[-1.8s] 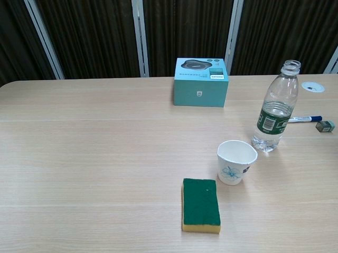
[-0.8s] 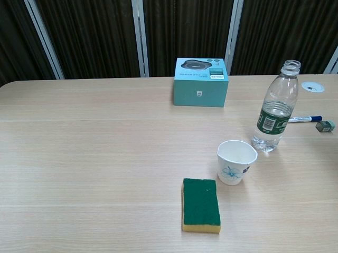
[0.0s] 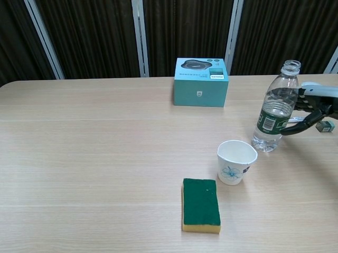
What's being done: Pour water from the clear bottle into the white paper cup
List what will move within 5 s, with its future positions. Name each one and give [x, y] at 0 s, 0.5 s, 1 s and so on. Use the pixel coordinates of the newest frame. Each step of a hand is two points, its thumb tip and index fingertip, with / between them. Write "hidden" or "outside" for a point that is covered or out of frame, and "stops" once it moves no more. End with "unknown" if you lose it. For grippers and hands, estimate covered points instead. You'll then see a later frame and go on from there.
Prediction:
clear plastic water bottle: [276, 110] [275, 109] [275, 106] [287, 94] [312, 90] [316, 111] [302, 121] [298, 121] [298, 119] [297, 117] [297, 116]
robot hand: [280, 132]/[267, 93] [267, 126]/[260, 92] [258, 117]/[258, 93] [268, 105]/[269, 91] [293, 109]/[293, 86] [303, 130]/[299, 96] [293, 139]/[283, 104] [292, 139]/[279, 104] [294, 137]/[279, 102] [295, 134]/[279, 100] [296, 132]/[279, 98]

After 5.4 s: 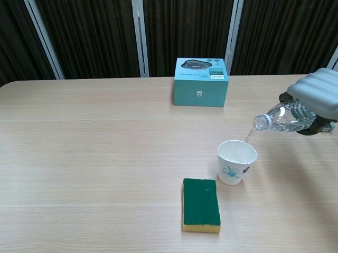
clear plastic water bottle: [297, 115] [297, 115] [294, 113] [286, 106] [280, 97] [277, 94] [276, 102] [279, 108] [282, 108] stops
robot hand: [297, 131]/[279, 98] [296, 131]/[279, 97] [287, 131]/[276, 96] [271, 125]/[270, 93] [259, 111]/[264, 90] [256, 103]/[260, 92] [255, 112]/[258, 94] [257, 119]/[263, 85] [272, 121]/[277, 78] [290, 126]/[287, 80] outside

